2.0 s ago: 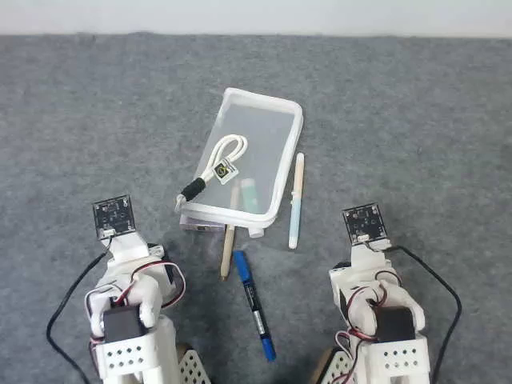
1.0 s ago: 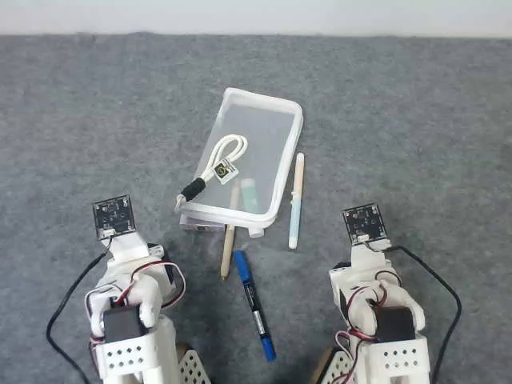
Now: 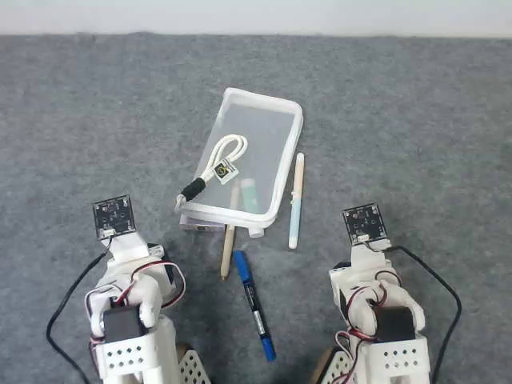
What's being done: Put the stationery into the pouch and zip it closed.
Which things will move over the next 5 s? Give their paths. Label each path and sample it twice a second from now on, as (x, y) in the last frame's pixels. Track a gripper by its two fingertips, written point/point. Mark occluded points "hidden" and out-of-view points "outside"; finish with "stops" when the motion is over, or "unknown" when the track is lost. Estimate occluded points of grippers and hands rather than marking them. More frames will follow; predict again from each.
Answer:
translucent white zipper pouch: (244, 158) (244, 158) (244, 158) (244, 158) (244, 158) (244, 158) (242, 160) (237, 165) stops
green and white glue stick: (252, 208) (252, 208) (252, 208) (252, 208) (252, 208) (252, 208) (257, 208) (262, 207) hidden (263, 207) (263, 207)
left gripper: (142, 247)/(150, 245) (152, 244)/(160, 243) (134, 234)/(147, 232) (124, 188)/(143, 187) (124, 166)/(146, 164) (146, 178)/(172, 176) (187, 184)/(210, 191) (219, 191)/(244, 199) (226, 185)/(256, 192) (202, 175)/(240, 177) (156, 183)/(194, 182)
right gripper: (344, 264)/(352, 262) (344, 264)/(352, 262) (344, 264)/(352, 262) (344, 264)/(352, 262) (344, 264)/(352, 262) (344, 264)/(352, 262) (344, 264)/(352, 262) (345, 264)/(353, 262) (348, 263)/(356, 262) (352, 263)/(360, 262) (355, 264)/(363, 263)

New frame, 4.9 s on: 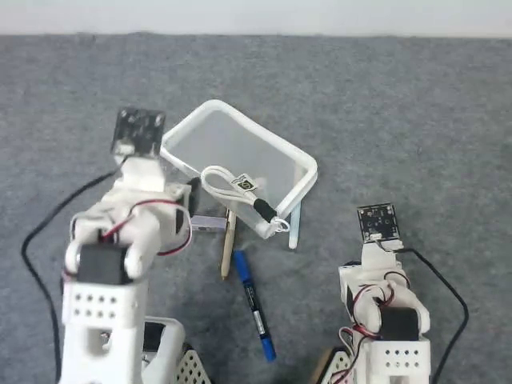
left gripper: (158, 179)/(198, 178) (146, 200)/(179, 198) (138, 211)/(169, 207) (140, 214)/(171, 211) (140, 214)/(171, 211) (140, 214)/(171, 211) (140, 214)/(171, 211) (140, 214)/(171, 211) (140, 214)/(171, 211) (140, 214)/(171, 211) (140, 214)/(177, 210)
right gripper: (352, 263)/(360, 262) (369, 266)/(377, 266) (386, 258)/(394, 259) (394, 234)/(402, 234) (382, 212)/(392, 210) (328, 209)/(343, 200) (296, 203)/(315, 190) (258, 214)/(280, 198) (257, 217)/(274, 203) (254, 213)/(263, 206) (249, 187)/(258, 180)

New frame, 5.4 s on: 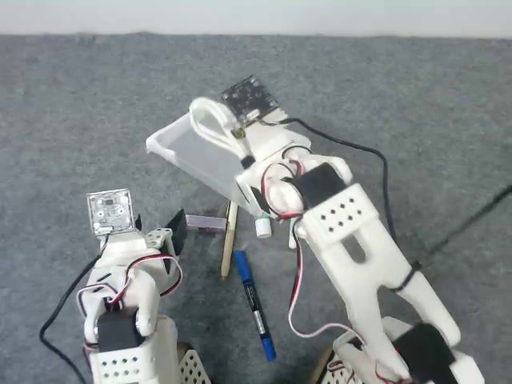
translucent white zipper pouch: (228, 160) (220, 158) (213, 160) stops
left gripper: (139, 214)/(182, 209) (138, 214)/(186, 205) (135, 207)/(192, 195) (142, 209)/(198, 199) (149, 210)/(204, 202) (155, 211)/(210, 206) (155, 210)/(205, 205) (155, 208)/(201, 204) (168, 209)/(214, 210) (172, 206)/(216, 210) (174, 205)/(214, 210)
right gripper: (245, 166)/(254, 160) (214, 162)/(225, 154) (197, 170)/(209, 162) (195, 168)/(207, 160) (193, 166)/(205, 158) (191, 164)/(203, 157) (198, 171)/(209, 163) (204, 178)/(215, 169) (200, 170)/(211, 161) (201, 174)/(212, 164) (203, 176)/(213, 166)

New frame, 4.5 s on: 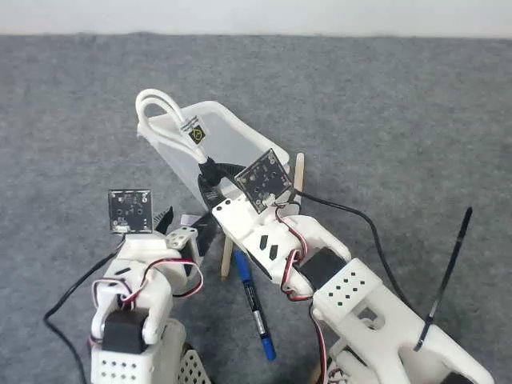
translucent white zipper pouch: (214, 157) (213, 157) (204, 157) (209, 160) (203, 160) (195, 158) (198, 154) (208, 156) (206, 162) (205, 171) (192, 177)
left gripper: (172, 206)/(216, 210) (174, 205)/(214, 210) (166, 202)/(185, 203) (163, 201)/(171, 201) (154, 200)/(160, 200) (143, 200)/(149, 199) (141, 200)/(159, 199) (142, 200)/(180, 197) (138, 197)/(177, 195) (144, 196)/(162, 197) (134, 199)/(142, 200)
right gripper: (201, 174)/(212, 164) (203, 176)/(213, 166) (204, 192)/(214, 182) (215, 186)/(225, 177) (230, 172)/(240, 165) (247, 159)/(257, 152) (259, 151)/(271, 144) (254, 158)/(268, 151) (247, 168)/(262, 161) (248, 177)/(264, 169) (251, 179)/(276, 160)

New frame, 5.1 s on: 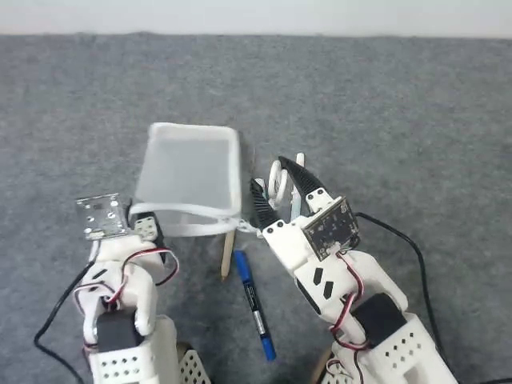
translucent white zipper pouch: (189, 178) (172, 178) (156, 178) (142, 178) (142, 178) (142, 178) (142, 178) (142, 178) (142, 178) (145, 183) (153, 182)
pastel pink and blue pen: (297, 201) (297, 201) (297, 201) (297, 201) (297, 201) (296, 201) (295, 201) (293, 201) (290, 207) (287, 212) (286, 213)
left gripper: (131, 199)/(138, 200) (115, 202)/(123, 202) (100, 205)/(108, 203) (87, 207)/(95, 205) (87, 207)/(95, 205) (87, 207)/(95, 205) (87, 207)/(95, 205) (87, 207)/(95, 205) (87, 207)/(95, 205) (90, 198)/(100, 196) (93, 188)/(104, 187)
right gripper: (251, 178)/(279, 157) (256, 183)/(285, 163) (260, 188)/(290, 169) (266, 192)/(296, 175) (274, 190)/(304, 177) (281, 185)/(309, 176) (283, 181)/(305, 175) (284, 177)/(300, 174) (280, 179)/(292, 176) (275, 181)/(286, 179) (274, 182)/(285, 179)

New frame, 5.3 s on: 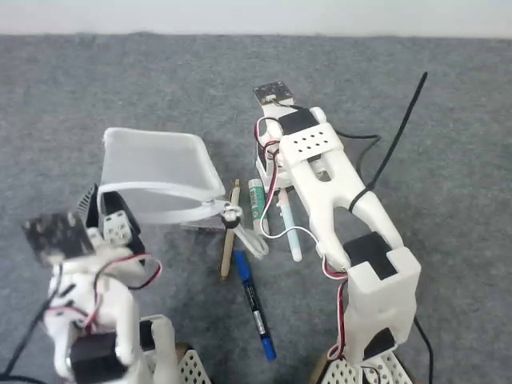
translucent white zipper pouch: (160, 177) (181, 162) (179, 156) (178, 149) stops
pastel pink and blue pen: (286, 213) (289, 212) (290, 204) (292, 196) (291, 179) (269, 163) (246, 147) (222, 129) (196, 114) (181, 125) (183, 144)
left gripper: (95, 185)/(106, 184) (117, 153)/(128, 149) (121, 150)/(131, 146) stops
right gripper: (274, 182)/(285, 179) (277, 180)/(287, 178) (278, 173)/(289, 170) (280, 166)/(291, 163) (282, 159)/(294, 155) (259, 145)/(273, 139) (235, 132)/(251, 123) (211, 117)/(228, 107) (187, 107)/(204, 97) (168, 118)/(185, 109) (170, 134)/(185, 124)

